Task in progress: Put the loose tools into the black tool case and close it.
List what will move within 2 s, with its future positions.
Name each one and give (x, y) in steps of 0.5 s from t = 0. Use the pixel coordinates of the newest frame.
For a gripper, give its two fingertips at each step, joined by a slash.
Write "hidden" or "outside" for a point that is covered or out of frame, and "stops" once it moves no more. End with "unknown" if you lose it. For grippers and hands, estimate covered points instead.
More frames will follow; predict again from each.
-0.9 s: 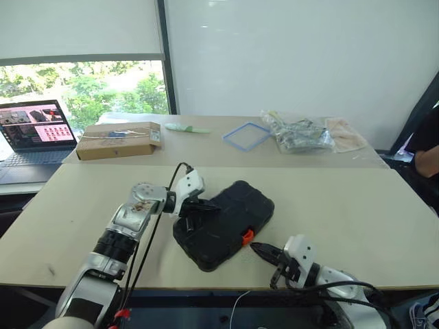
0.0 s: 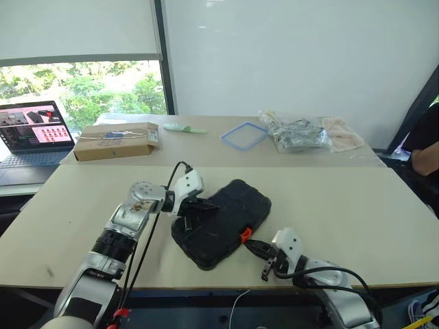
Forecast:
left gripper: (219, 208)/(217, 206) (218, 207)/(217, 205) (218, 207)/(217, 205) (216, 206)/(214, 204) (178, 218)/(173, 205)
right gripper: (244, 243)/(245, 241) (244, 242)/(246, 240) (245, 241)/(246, 239) (240, 237)/(242, 235) (269, 244)/(276, 228)

